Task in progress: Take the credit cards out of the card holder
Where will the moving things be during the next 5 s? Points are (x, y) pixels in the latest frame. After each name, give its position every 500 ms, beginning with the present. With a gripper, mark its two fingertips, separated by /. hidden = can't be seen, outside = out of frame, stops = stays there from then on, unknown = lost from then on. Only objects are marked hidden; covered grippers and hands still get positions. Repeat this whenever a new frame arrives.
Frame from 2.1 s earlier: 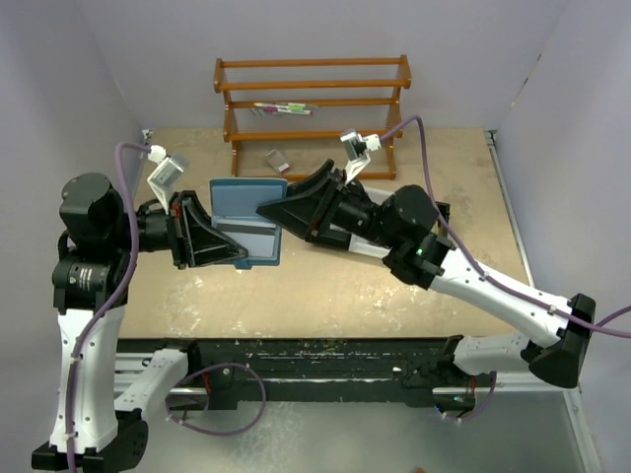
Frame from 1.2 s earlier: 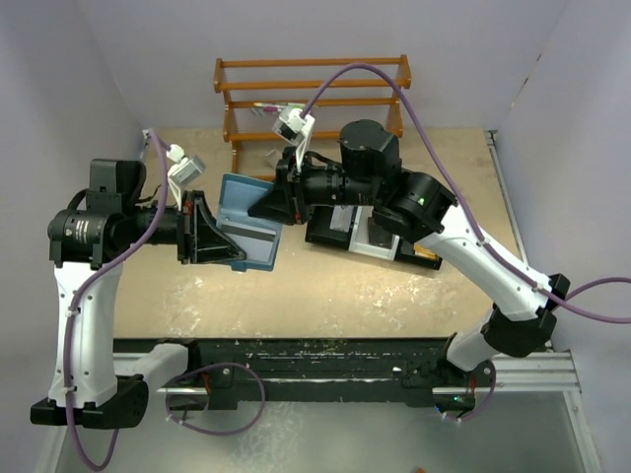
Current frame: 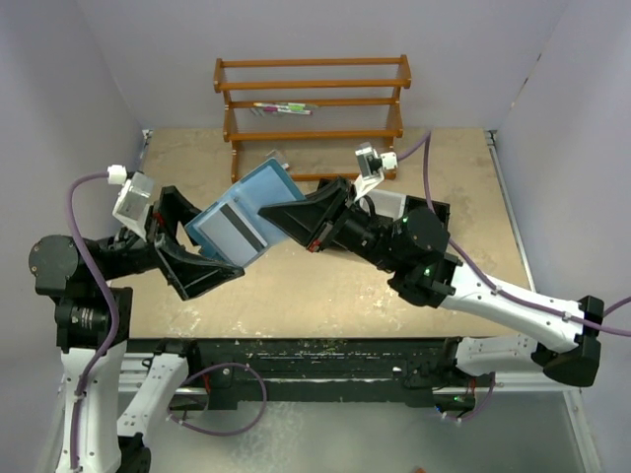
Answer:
blue card holder: (247, 214) (259, 213) (263, 204) (252, 216) (252, 229) (262, 233) stops
silver card with black stripe: (231, 234) (242, 226) (248, 211) (237, 223) (242, 236) (246, 238) (246, 239) (246, 240) (251, 236) stops
robot's left gripper: (242, 228)/(243, 263) (247, 232)/(247, 235) (250, 221)/(250, 223) (232, 230)/(235, 233) (243, 245)/(245, 248) (247, 247)/(248, 249) (249, 248)/(249, 251) (249, 248)/(250, 256) (249, 252)/(249, 254) stops
robot's right gripper: (262, 204)/(262, 204) (273, 208)/(273, 207) (287, 193)/(305, 189) (288, 201)/(301, 193) (266, 225)/(271, 220) (264, 232)/(265, 228) (262, 235)/(263, 233) (257, 232)/(257, 232) (264, 229)/(264, 228) (268, 237)/(268, 233) (262, 238)/(262, 228)

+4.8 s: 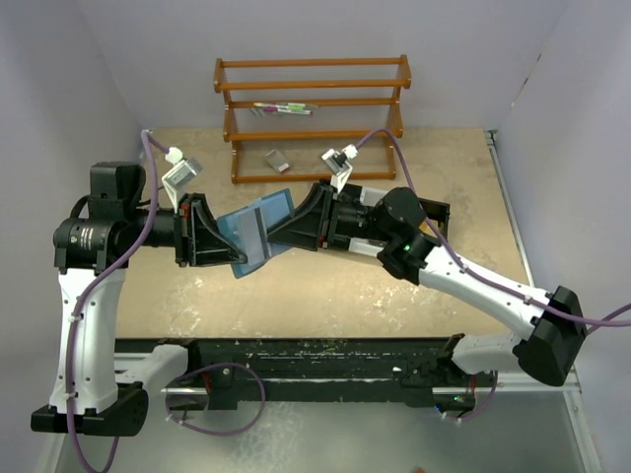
blue card holder: (256, 233) (261, 237) (264, 244) (261, 253) (260, 249) (263, 247) (265, 244) (266, 242) (267, 236) stops
silver card with black stripe: (252, 236) (254, 243) (255, 250) (252, 258) (248, 252) (250, 249) (252, 246) (254, 242) (254, 236) (253, 235) (250, 240)
robot's left gripper: (248, 254)/(248, 256) (246, 257)/(246, 258) (245, 269)/(245, 271) (245, 268)/(245, 274) (240, 245)/(245, 270) (251, 253)/(251, 263) (253, 250)/(252, 257) (254, 249)/(254, 251) (254, 239)/(255, 241) (254, 240)/(254, 242) (252, 248)/(251, 250)
robot's right gripper: (267, 237)/(266, 233) (270, 226)/(277, 202) (267, 231)/(270, 186) (259, 231)/(259, 230) (259, 234)/(259, 234) (267, 230)/(267, 229) (267, 225)/(267, 225) (275, 225)/(282, 206) (301, 217)/(304, 200) (266, 251)/(271, 242) (262, 243)/(262, 242)

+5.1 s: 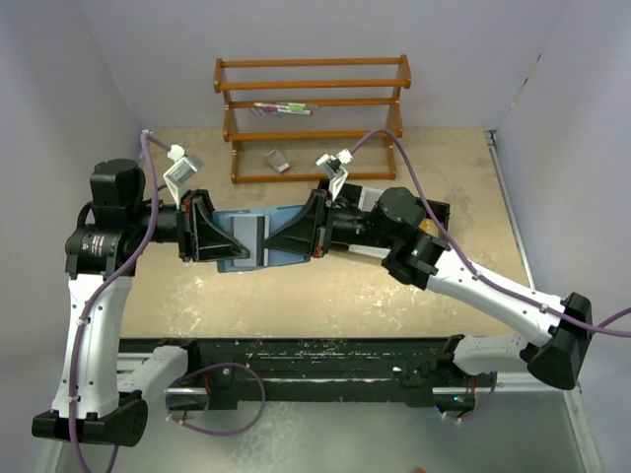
blue card holder: (262, 237) (264, 241) (267, 242) (260, 221) (240, 224) (241, 230) (241, 232) (241, 233) (244, 238) (248, 244) (270, 237)
silver card with black stripe: (249, 240) (257, 242) (278, 244) (331, 220) (341, 220) (339, 215) (341, 216) (342, 218) (342, 218) (342, 218) hidden
robot's left gripper: (252, 249)/(251, 251) (252, 252)/(250, 257) (251, 253)/(250, 255) (247, 232)/(248, 234) (229, 233)/(230, 235) (228, 241)/(230, 243) (229, 240)/(230, 243) (227, 243)/(229, 245) (229, 250)/(230, 253) (233, 254)/(234, 258) (235, 252)/(238, 271)
robot's right gripper: (262, 243)/(262, 242) (271, 241)/(271, 241) (290, 244)/(290, 243) (342, 221)/(342, 221) (348, 220)/(348, 220) (340, 212)/(340, 212) (341, 211)/(349, 212) (327, 183)/(349, 184) (286, 246)/(298, 223) (257, 256)/(261, 243) (277, 248)/(277, 247)

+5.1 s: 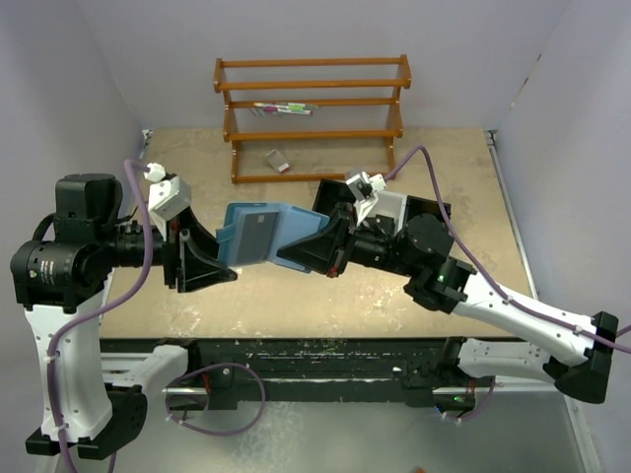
blue card holder: (273, 236) (273, 242) (273, 242) (273, 247) (275, 251) (271, 250) (267, 253) (259, 267) (258, 265) (261, 257) (255, 240)
robot's left gripper: (235, 253)/(238, 272) (237, 249)/(239, 277) (236, 241)/(239, 257) (238, 247)/(240, 256) (240, 258)/(240, 262) (237, 248)/(239, 255) (229, 231)/(240, 256) (238, 241)/(243, 271) (243, 253)/(244, 266) (243, 259)/(243, 261) (236, 239)/(237, 242)
robot's right gripper: (278, 248)/(278, 247) (279, 250)/(279, 250) (281, 255)/(281, 254) (280, 258)/(281, 257) (282, 263)/(282, 262) (280, 266)/(280, 265) (277, 270)/(277, 269) (268, 279)/(269, 278) (267, 281)/(267, 280) (277, 281)/(277, 274) (284, 286)/(291, 255)

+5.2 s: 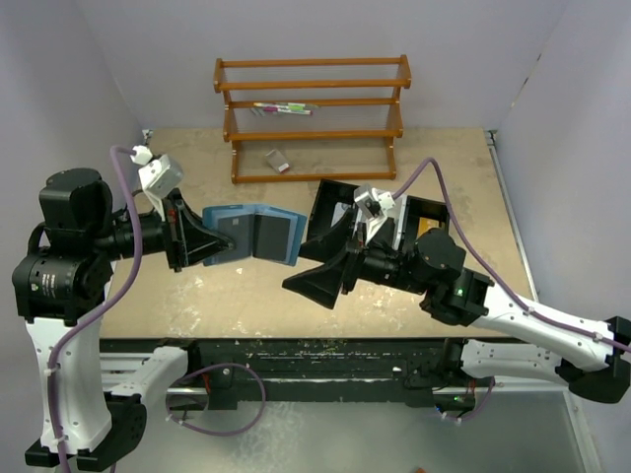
blue card holder: (253, 235) (259, 247) (249, 273) (245, 297) (235, 287) (236, 265) (240, 252) (243, 260) (250, 282) (257, 294) (260, 271)
robot's left gripper: (235, 238)/(236, 240) (239, 252)/(240, 255) (219, 235)/(236, 276) (227, 247)/(238, 289) (241, 263)/(242, 279) (246, 245)/(246, 246) (244, 216)/(244, 216) (245, 222)/(245, 223) (243, 239)/(246, 264) (246, 254)/(247, 278) (249, 261)/(249, 261)
robot's right gripper: (283, 281)/(291, 251) (279, 262)/(280, 261) (280, 280)/(281, 279) (269, 303)/(270, 302) (253, 301)/(253, 300) (272, 268)/(284, 243) (273, 250)/(280, 226) (260, 241)/(260, 241) (261, 267)/(261, 267) (257, 279)/(257, 279) (257, 261)/(259, 253)

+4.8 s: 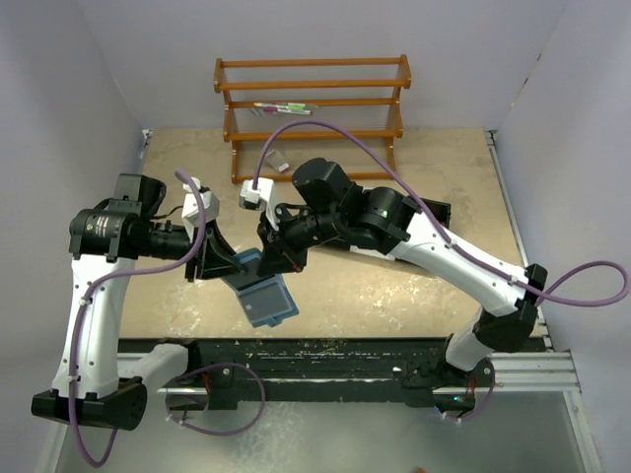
blue card holder: (257, 288) (262, 254) (263, 251) (264, 248) (266, 249) (273, 251) (274, 242) (273, 229) (272, 231) (271, 238) (269, 242)
robot's left gripper: (248, 265)/(248, 269) (250, 239)/(250, 239) (248, 230)/(248, 230) (246, 227)/(252, 249) (250, 249)/(251, 266) (253, 255)/(253, 257) (257, 243)/(257, 244) (254, 228)/(255, 229) (257, 232)/(257, 233) (256, 241)/(256, 242) (255, 244)/(253, 248)
robot's right gripper: (257, 273)/(258, 272) (275, 254)/(287, 235) (266, 232)/(271, 217) (263, 230)/(263, 229) (260, 248)/(260, 248) (264, 249)/(265, 246) (308, 204)/(319, 188) (294, 218)/(302, 204) (271, 236)/(282, 227) (263, 236)/(265, 232) (266, 239)/(266, 239)

